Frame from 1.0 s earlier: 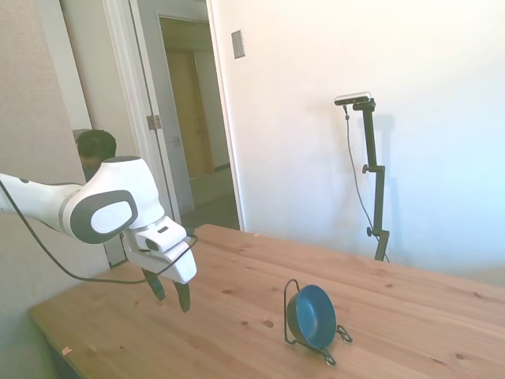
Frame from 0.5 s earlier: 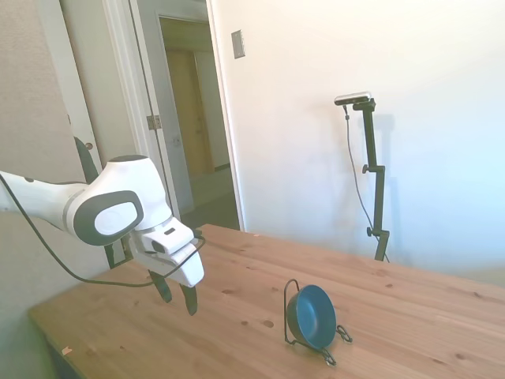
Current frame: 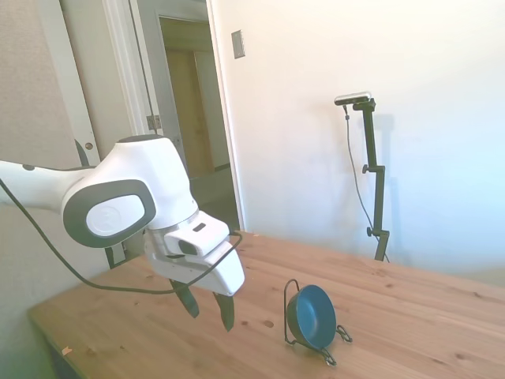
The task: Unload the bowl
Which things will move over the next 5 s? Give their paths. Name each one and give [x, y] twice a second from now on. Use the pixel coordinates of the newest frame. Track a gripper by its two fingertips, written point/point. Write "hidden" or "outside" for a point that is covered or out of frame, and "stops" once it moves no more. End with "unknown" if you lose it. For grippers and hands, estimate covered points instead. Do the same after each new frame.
blue bowl: [312, 317] [312, 317] [312, 317] [312, 317] [312, 317] [312, 316] [315, 312] [322, 304] [278, 303] [234, 302] [219, 309]
gripper: [227, 325]/[197, 313] [293, 317]/[252, 309] [315, 309]/[274, 306] [326, 324]/[286, 321] [315, 312]/[283, 314] [294, 306]/[278, 307] [294, 318]/[293, 318] [296, 306]/[296, 306] [250, 269]/[250, 269] [193, 290]/[193, 290] [196, 325]/[196, 325]

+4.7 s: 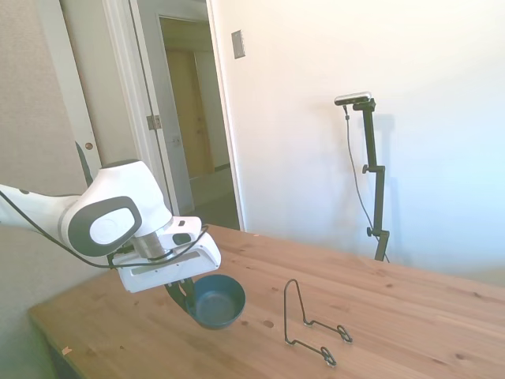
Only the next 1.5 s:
blue bowl: [216, 302] [221, 314] [225, 326] [230, 338]
gripper: [192, 305]/[192, 305] [199, 333]/[199, 333] [206, 339]/[206, 339] [213, 340]/[203, 340]

